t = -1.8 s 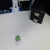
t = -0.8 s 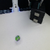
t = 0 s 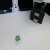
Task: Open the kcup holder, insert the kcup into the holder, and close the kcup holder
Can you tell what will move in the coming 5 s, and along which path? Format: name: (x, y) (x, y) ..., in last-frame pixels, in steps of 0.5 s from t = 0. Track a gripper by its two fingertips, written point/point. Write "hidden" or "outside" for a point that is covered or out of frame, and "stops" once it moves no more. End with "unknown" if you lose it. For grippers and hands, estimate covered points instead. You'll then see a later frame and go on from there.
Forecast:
black k-cup holder drawer with gray handle: (38, 13) (38, 13) (38, 13) (38, 13) (38, 13) (38, 14) (37, 14) (37, 15) (37, 17) (37, 18) (36, 19)
robot gripper: (34, 9)/(41, 11) (35, 12)/(41, 13) (35, 14)/(41, 16) (34, 15)/(40, 17) (34, 15)/(40, 17) (34, 15)/(39, 17) (34, 16)/(39, 18) (33, 18)/(39, 19) (33, 20)/(38, 22) (32, 21)/(38, 24) (31, 23)/(37, 26)

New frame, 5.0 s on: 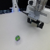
white k-cup with green lid: (18, 40) (18, 40) (18, 40) (18, 40) hidden hidden (18, 40) (18, 40) (18, 40) (18, 40) (18, 38)
robot gripper: (31, 23)/(37, 26) (27, 24)/(34, 29) (23, 26)/(30, 33) (17, 28)/(22, 37) (15, 33)/(18, 42) (15, 38)/(17, 47) (16, 38)/(18, 47) (16, 38)/(19, 47) (17, 38)/(19, 46) (17, 38)/(19, 45) (17, 37)/(20, 43)

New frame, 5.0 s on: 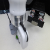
white k-cup with green lid: (18, 38) (23, 30) (29, 21) (34, 15) (38, 11) (41, 10) (43, 9) (42, 8) (40, 8) (39, 8) (38, 10)
robot gripper: (17, 37)/(20, 43) (21, 29)/(25, 34) (27, 19)/(32, 24) (31, 14)/(37, 17) (35, 10)/(41, 13) (38, 9)/(43, 11) (40, 8)/(45, 10) (39, 8)/(44, 9) (37, 7)/(42, 9) (36, 8)/(41, 10) (36, 10)/(40, 11)

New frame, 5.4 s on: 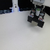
white k-cup with green lid: (38, 12) (38, 13) (38, 11) (37, 13) (37, 14) (37, 15) (37, 16) (36, 16) (36, 16) hidden hidden
robot gripper: (36, 12)/(40, 13) (36, 13)/(40, 14) (36, 11)/(40, 12) (35, 12)/(40, 14) (35, 14)/(39, 15) (35, 15)/(39, 16) (34, 14)/(40, 16) (34, 12)/(42, 14) (33, 13)/(42, 14) (32, 17)/(42, 19) (32, 22)/(41, 25)

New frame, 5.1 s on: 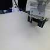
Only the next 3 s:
black k-cup holder drawer with gray handle: (36, 18) (36, 18) (37, 18) (37, 17) (37, 15) (38, 14) (38, 13)
robot gripper: (32, 23)/(41, 27) (31, 25)/(40, 26) (32, 25)/(39, 25) (34, 24)/(40, 23) (36, 21)/(41, 20) (37, 18)/(42, 17) (39, 16)/(43, 14)

